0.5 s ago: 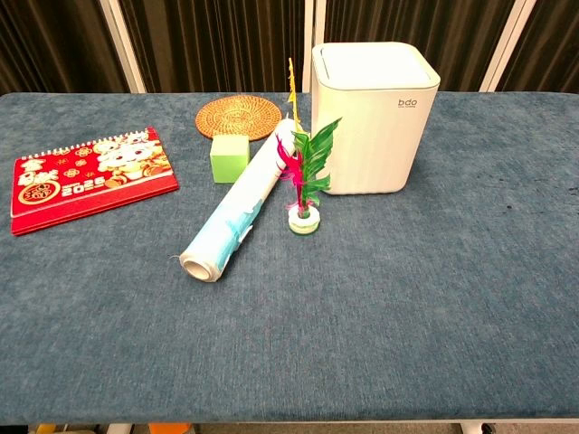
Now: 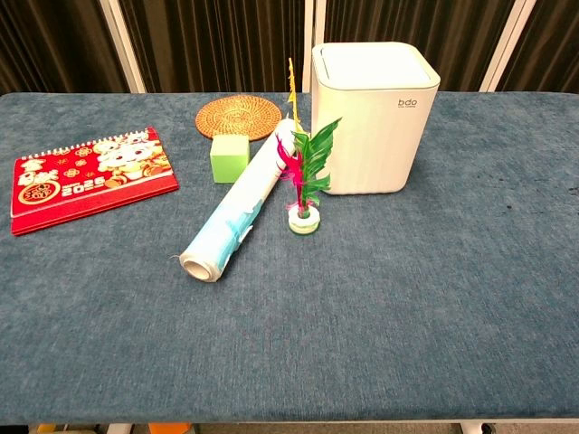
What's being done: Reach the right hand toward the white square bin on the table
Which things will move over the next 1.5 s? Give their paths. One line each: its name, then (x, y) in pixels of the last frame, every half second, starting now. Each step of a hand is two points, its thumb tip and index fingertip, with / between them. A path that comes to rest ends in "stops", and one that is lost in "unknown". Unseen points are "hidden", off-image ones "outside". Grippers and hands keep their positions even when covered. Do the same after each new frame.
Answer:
right robot hand: outside outside (413, 107)/(373, 69) (428, 93)/(384, 48)

